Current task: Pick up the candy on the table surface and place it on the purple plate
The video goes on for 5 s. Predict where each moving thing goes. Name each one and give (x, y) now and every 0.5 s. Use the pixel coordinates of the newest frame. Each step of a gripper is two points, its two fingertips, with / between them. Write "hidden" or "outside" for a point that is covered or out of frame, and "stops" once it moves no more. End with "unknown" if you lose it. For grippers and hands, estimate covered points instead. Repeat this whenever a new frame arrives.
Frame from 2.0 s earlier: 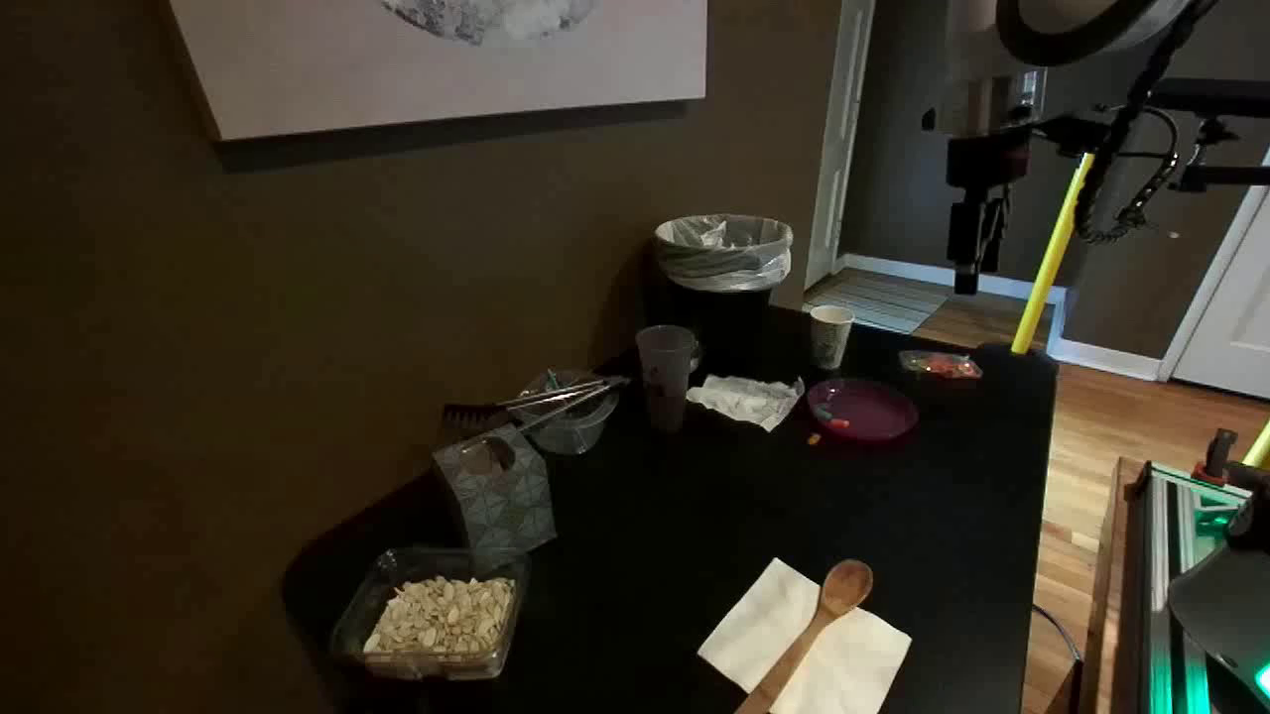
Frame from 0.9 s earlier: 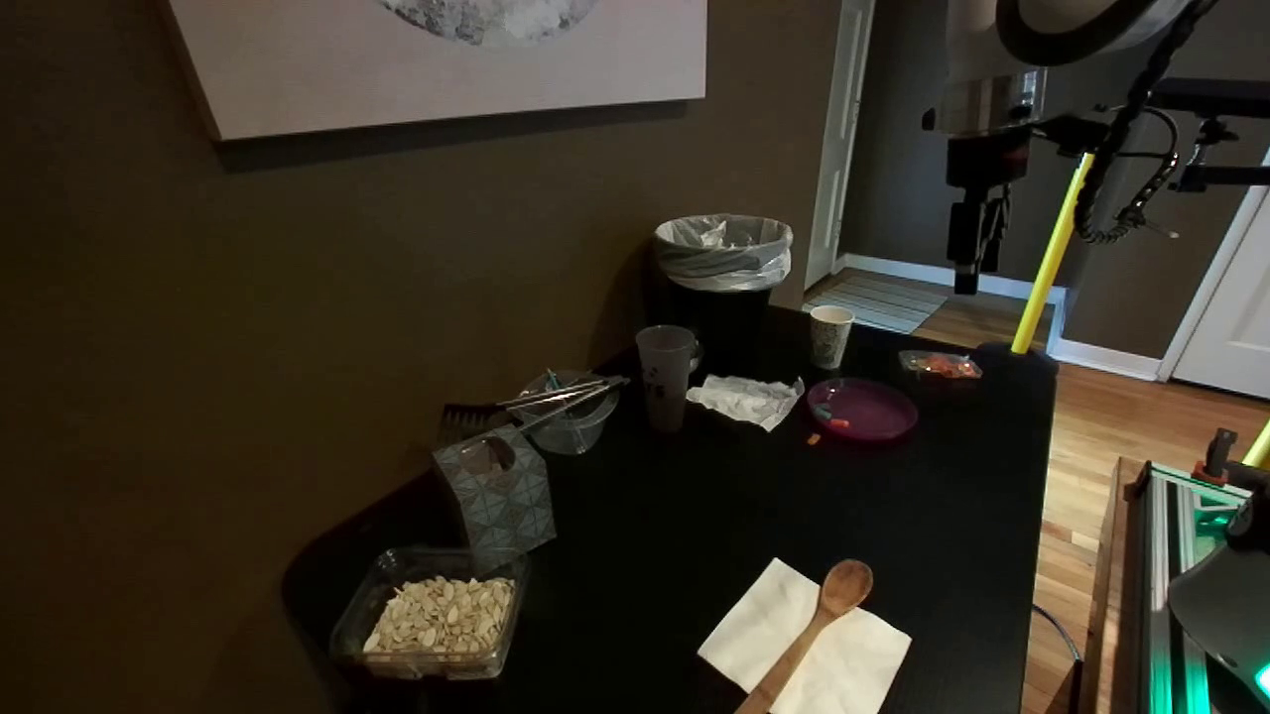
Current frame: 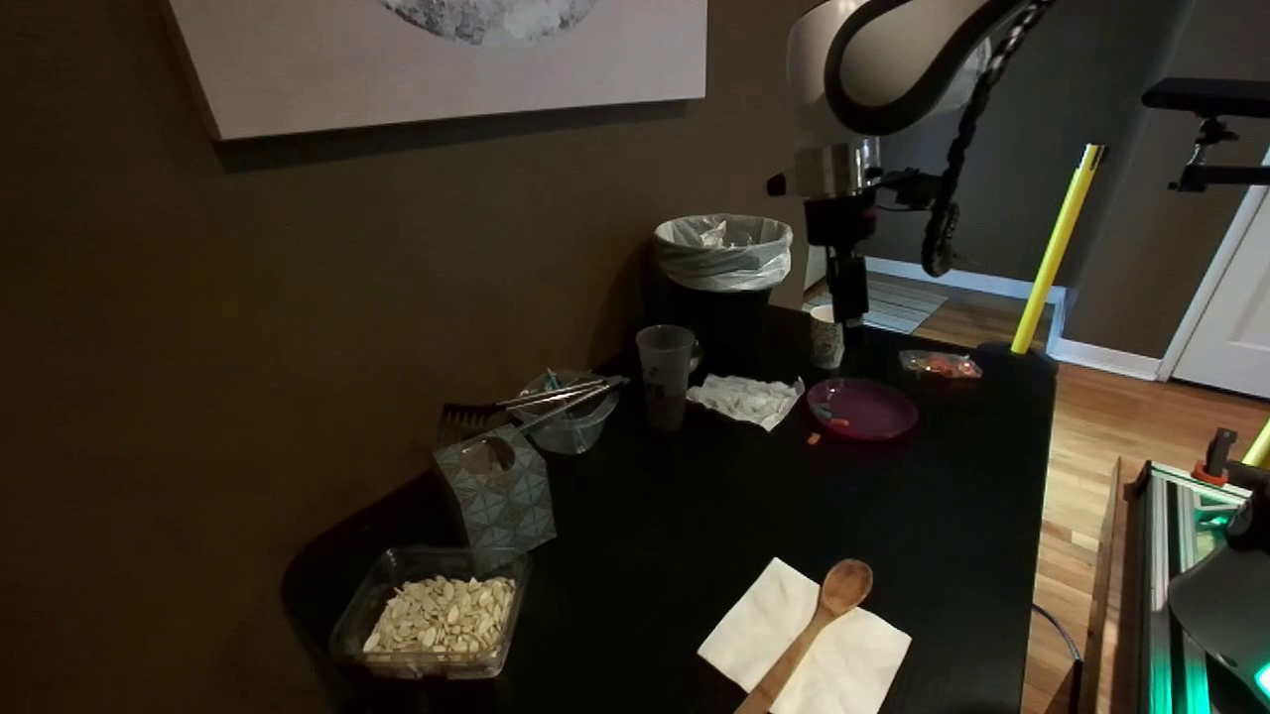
gripper: (843, 322)/(854, 345) (835, 320)/(848, 342) (832, 322)/(864, 332) (840, 343)/(869, 350) (843, 361)/(886, 369) (841, 387)/(884, 400) (810, 383)/(852, 403) (806, 404)/(848, 425) (801, 403)/(843, 423) (798, 408)/(835, 426) (808, 425)/(838, 439)

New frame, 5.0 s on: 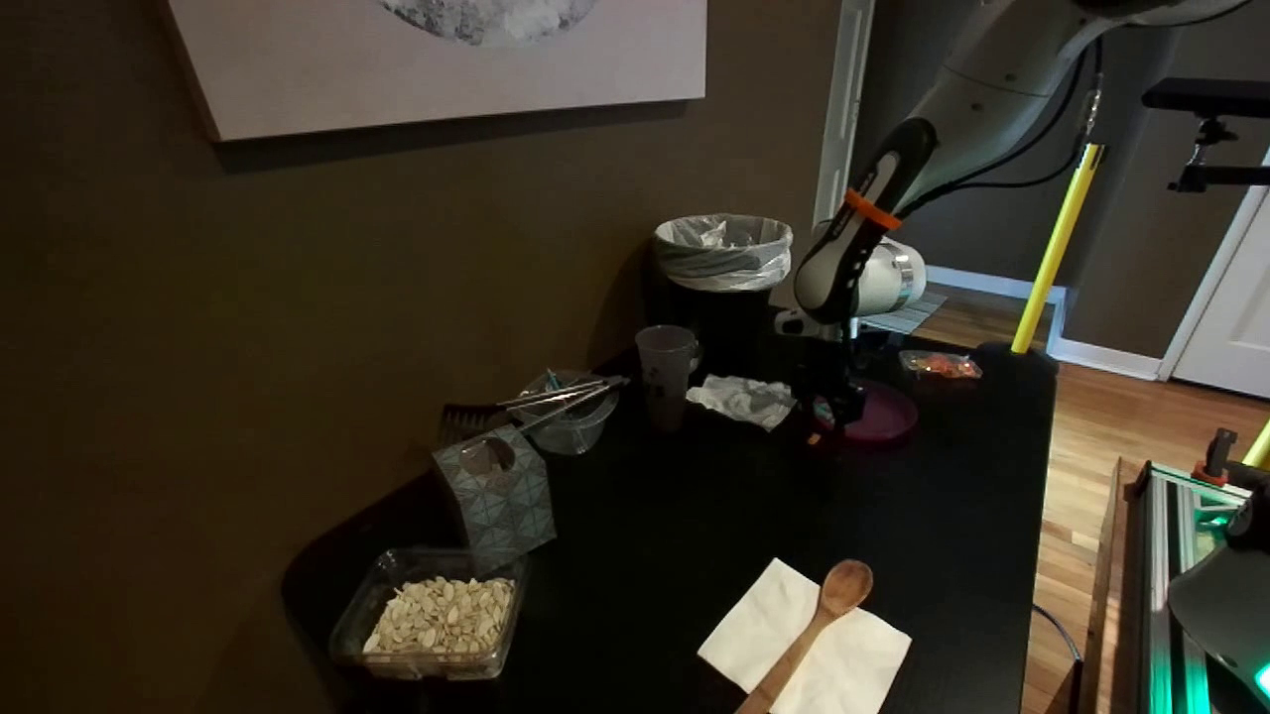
small orange candy: (814, 438) (814, 438) (814, 439) (814, 440) (828, 411) (844, 380) (863, 357) (853, 373) (855, 383) (872, 413) (880, 424)
gripper: (808, 425)/(838, 439) (808, 432)/(834, 444) (808, 435)/(830, 445) (812, 440)/(821, 444) (808, 436)/(812, 438) (804, 365)/(807, 368) (852, 366)/(855, 369) (851, 373)/(874, 387) (853, 382)/(893, 398) (873, 416)/(920, 423) (883, 423)/(933, 427)

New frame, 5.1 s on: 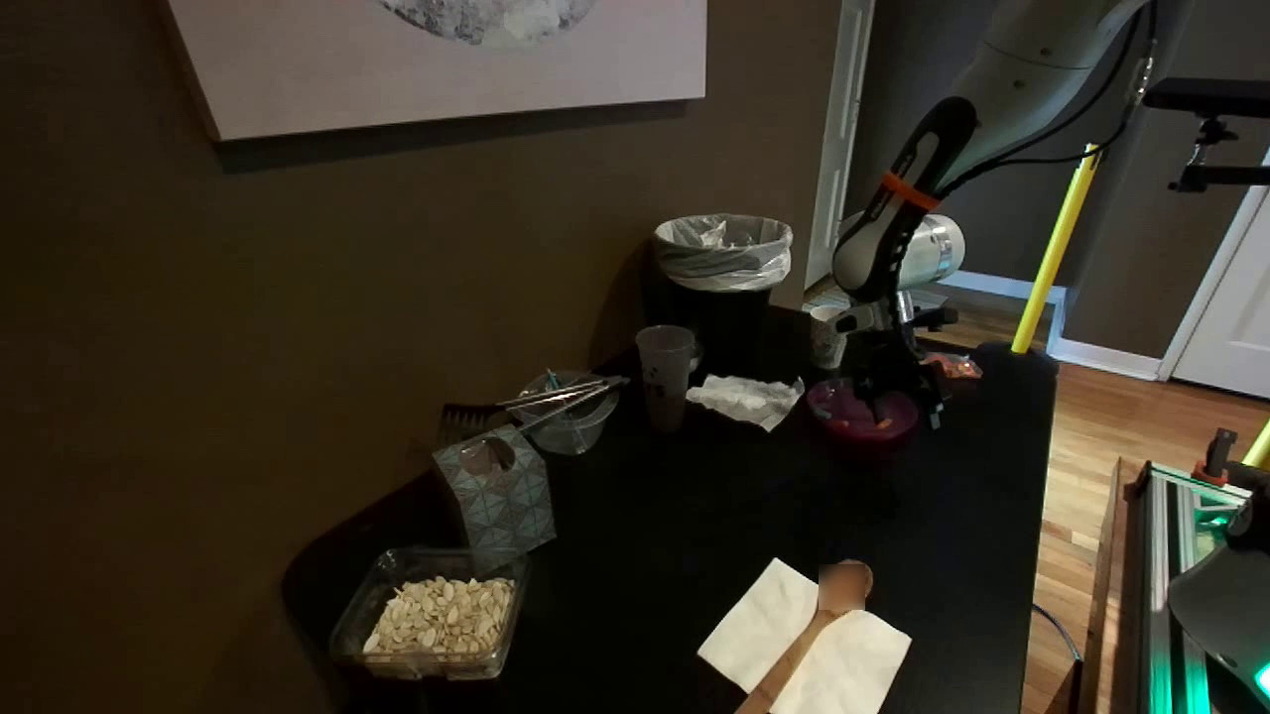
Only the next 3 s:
gripper: (883, 424)/(933, 427) (884, 427)/(934, 430) (885, 429)/(936, 432) (885, 435)/(936, 436) (880, 440)/(931, 441) (859, 432)/(908, 439) (848, 413)/(893, 423)

